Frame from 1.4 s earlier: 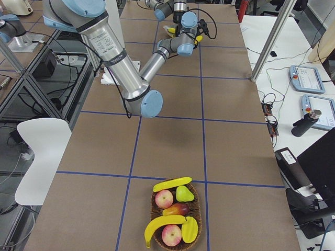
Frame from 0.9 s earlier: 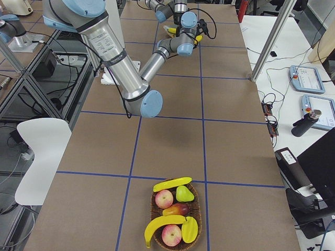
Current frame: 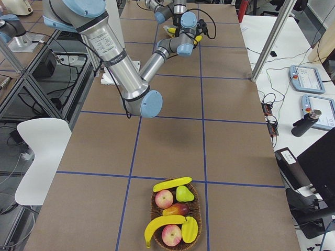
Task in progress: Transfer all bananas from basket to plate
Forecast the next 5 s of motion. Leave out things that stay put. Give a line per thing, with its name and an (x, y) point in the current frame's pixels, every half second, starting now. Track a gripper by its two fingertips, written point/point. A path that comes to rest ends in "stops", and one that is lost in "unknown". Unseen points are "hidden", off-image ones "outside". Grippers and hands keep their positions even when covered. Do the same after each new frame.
yellow banana: (189, 40) (189, 40) (189, 40) (188, 40) (187, 38) (185, 37) (184, 32) (185, 30) stops
robot's left gripper: (177, 47)/(178, 45) (177, 47)/(178, 47) (177, 47)/(178, 47) (177, 47)/(178, 46) (177, 47)/(178, 47) (177, 47)/(178, 47) (176, 49)/(177, 49) (176, 46)/(178, 46) (177, 37)/(178, 38) (175, 31)/(176, 33) (172, 29)/(173, 32)
robot's right gripper: (189, 41)/(191, 46) (189, 41)/(191, 47) (189, 41)/(191, 46) (188, 36)/(192, 48) (188, 36)/(192, 48) (192, 38)/(196, 50) (199, 38)/(202, 51) (207, 46)/(209, 60) (209, 65)/(212, 77) (208, 81)/(211, 92) (207, 87)/(210, 98)

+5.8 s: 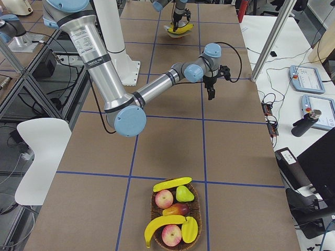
robot's left gripper: (174, 28)/(174, 31) (174, 28)/(174, 31) (174, 25)/(174, 31) (179, 21)/(180, 29) (185, 18)/(186, 26) (186, 19)/(187, 26) (187, 20)/(187, 27) stops
robot's right gripper: (206, 88)/(210, 99) (206, 88)/(210, 99) (206, 88)/(210, 99) (210, 97)/(215, 108) (215, 122)/(222, 134) (207, 146)/(216, 161) (192, 173)/(201, 190) (178, 187)/(187, 205) (174, 196)/(182, 215) (175, 205)/(183, 224) (172, 207)/(180, 227)

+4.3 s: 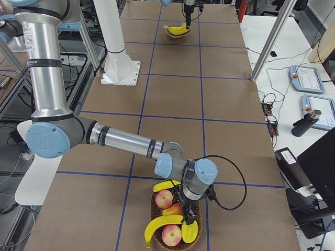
curved yellow banana: (160, 224) (160, 224) (160, 224) (160, 224) (160, 224) (160, 224) (161, 224) (164, 223) (167, 221) (180, 211) (194, 200)
robot's right gripper: (174, 201)/(183, 220) (174, 206)/(181, 226) (171, 208)/(178, 227) (171, 207)/(178, 227) (170, 208)/(177, 227) (170, 211)/(175, 226) (170, 212)/(174, 224) (177, 210)/(180, 218) (177, 207)/(181, 216) (170, 207)/(174, 215) (189, 201)/(194, 209)

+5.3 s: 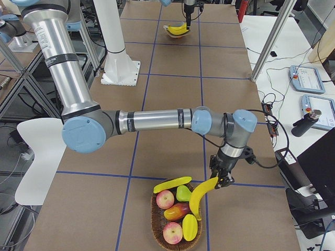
curved yellow banana: (200, 195) (218, 137) (213, 105) (204, 78) (199, 64) (196, 59) (193, 54) (190, 53) (187, 58) (184, 56) (183, 54)
robot's left gripper: (187, 22)/(187, 29) (187, 22)/(187, 29) (189, 24)/(190, 29) (190, 26)/(189, 29) (188, 33)/(185, 32) (185, 37)/(182, 35) (184, 41)/(181, 39) (187, 43)/(184, 41) (192, 44)/(189, 43) (190, 49)/(188, 48) (187, 51)/(185, 50)
robot's right gripper: (211, 181)/(216, 188) (231, 129)/(232, 135) (230, 95)/(228, 100) (217, 71)/(216, 77) (204, 56)/(203, 61) (202, 52)/(199, 56) (203, 54)/(198, 57) (202, 57)/(197, 58) (197, 62)/(192, 63) (193, 56)/(188, 57) (193, 57)/(188, 58)

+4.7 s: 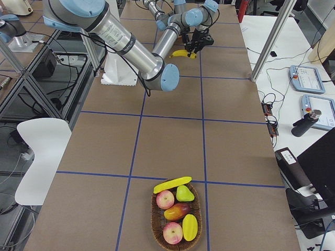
curved yellow banana: (183, 54) (183, 54) (182, 54) (182, 54) (182, 54) (182, 54) (182, 55) (183, 55) (183, 55) (185, 53) (185, 46)
robot's left gripper: (189, 50)/(187, 50) (186, 52)/(184, 51) (183, 55)/(181, 54) (181, 57)/(179, 56) (181, 58)/(179, 58) (181, 59)/(180, 58) (181, 58)/(180, 58) (181, 58)/(180, 58) (181, 59)/(180, 58) (182, 59)/(182, 59) (185, 50)/(185, 50)
robot's right gripper: (193, 56)/(188, 57) (193, 58)/(188, 58) (192, 57)/(188, 57) (192, 57)/(187, 57) (192, 56)/(187, 57) (191, 56)/(186, 57) (192, 55)/(182, 57) (190, 51)/(180, 54) (191, 48)/(181, 52) (201, 49)/(190, 54) (209, 60)/(199, 68)

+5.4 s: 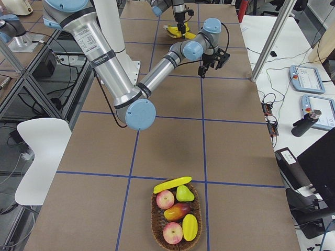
curved yellow banana: (184, 35) (186, 30) (187, 26) (186, 26) (184, 26) (182, 29) (181, 29) stops
robot's left gripper: (182, 38)/(184, 39) (180, 29)/(183, 30) (180, 28)/(184, 29) (180, 28)/(184, 28) (179, 29)/(183, 30) (177, 30)/(181, 31) (176, 30)/(181, 31) (175, 28)/(182, 30) (179, 23)/(186, 25) (189, 17)/(194, 20) (192, 15)/(196, 20)
robot's right gripper: (211, 68)/(203, 77) (212, 72)/(204, 82) (212, 74)/(204, 83) (212, 75)/(204, 84) (212, 75)/(204, 85) (212, 76)/(204, 86) (212, 77)/(204, 86) (212, 78)/(205, 88) (214, 84)/(209, 95) (215, 103)/(214, 115) (207, 137)/(209, 153)

